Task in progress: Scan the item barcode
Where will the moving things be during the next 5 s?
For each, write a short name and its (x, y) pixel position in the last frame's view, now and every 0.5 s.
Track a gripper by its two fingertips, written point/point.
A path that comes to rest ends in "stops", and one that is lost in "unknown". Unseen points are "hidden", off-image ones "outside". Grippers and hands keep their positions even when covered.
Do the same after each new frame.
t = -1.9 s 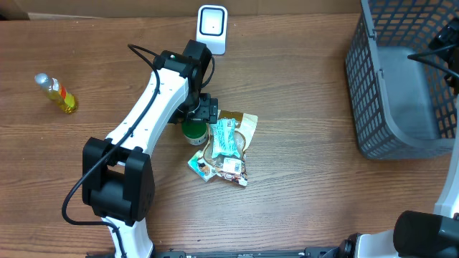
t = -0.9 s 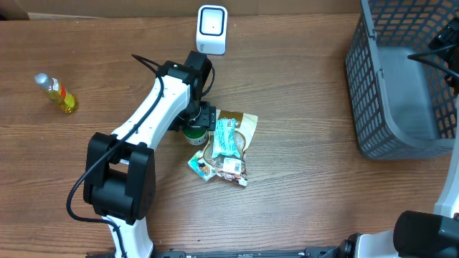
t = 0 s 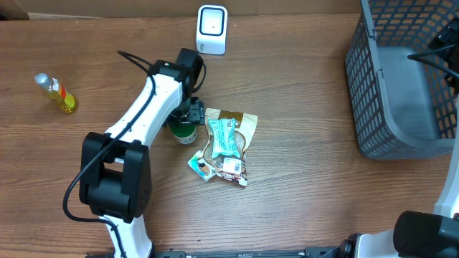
white jar with green lid: (184, 131) (183, 131) (183, 131) (183, 131) (185, 128) (186, 125) (195, 132) (210, 144) (221, 151) (229, 151) (237, 156)
robot's left gripper: (165, 124)/(193, 122) (167, 133)/(194, 130) (169, 132)/(197, 129) (171, 133)/(195, 131) (171, 133)/(194, 131) (174, 125)/(195, 123) (181, 144)/(202, 141) (207, 160)/(226, 147) (218, 161)/(235, 145) (223, 159)/(239, 142) (235, 167)/(252, 151)

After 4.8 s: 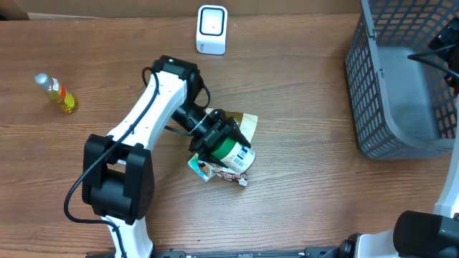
white jar with green lid: (235, 154) (241, 160) (247, 166) (247, 166) (247, 166) (247, 165) (250, 150) (254, 105) (239, 34) hidden (229, 7)
robot's left gripper: (231, 164)/(248, 148) (239, 172)/(257, 157) (242, 174)/(261, 160) (243, 174)/(261, 160) (243, 174)/(261, 160) (243, 174)/(262, 159) (240, 158)/(258, 149) (253, 109)/(269, 105) (228, 34)/(244, 30) outside outside/(234, 0)

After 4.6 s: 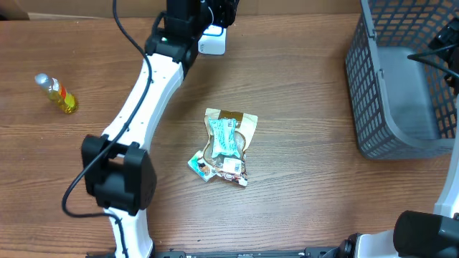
white jar with green lid: hidden (229, 7) (211, 9) (209, 10) (210, 12) (203, 11) (184, 13) hidden (95, 91) (89, 105) (65, 123)
robot's left gripper: outside outside/(234, 4) (197, 2)/(216, 8) (194, 4)/(212, 10) (201, 8)/(218, 13) outside/(218, 3) (161, 4)/(184, 6) (103, 81)/(125, 74) (81, 93)/(101, 82) (85, 115)/(105, 105) (60, 144)/(78, 130)

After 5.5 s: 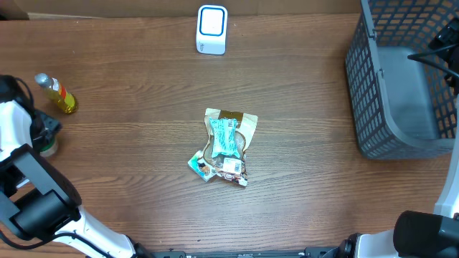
robot's left gripper: (38, 153)/(51, 136) (30, 141)/(41, 123) (30, 145)/(41, 127) (29, 152)/(47, 127) (23, 151)/(45, 122) (13, 120)/(32, 90) (111, 100)/(135, 84) (185, 104)/(212, 100) (189, 106)/(216, 100) (187, 108)/(213, 101) (186, 108)/(213, 101)

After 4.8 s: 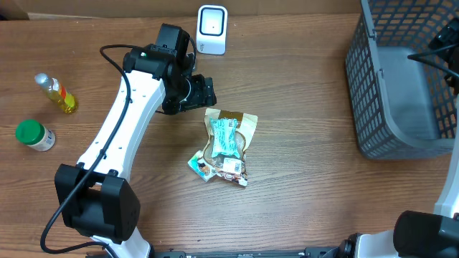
teal snack packet: (224, 138) (224, 138) (224, 138) (224, 138) (224, 138) (224, 138) (225, 138) (225, 136) (204, 124) (176, 128) (164, 138)
robot's left gripper: (186, 107)/(213, 101) (185, 106)/(214, 100) (193, 114)/(218, 110) (202, 136)/(220, 132) (203, 144)/(220, 140) (209, 141)/(224, 137) (213, 143)/(226, 140) (219, 142)/(220, 142) (196, 127)/(196, 127) (164, 131)/(164, 131) (154, 144)/(171, 139)

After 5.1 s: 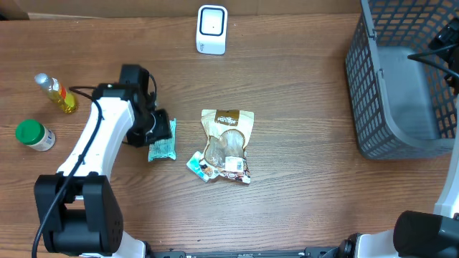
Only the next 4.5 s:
robot's left gripper: (155, 140)/(168, 136) (159, 138)/(159, 138) (161, 148)/(167, 146) (161, 151)/(174, 148) (160, 123)/(168, 121) (158, 128)/(167, 126) (157, 131)/(167, 129) (155, 133)/(170, 130) (146, 131)/(174, 126) (170, 124)/(170, 124)

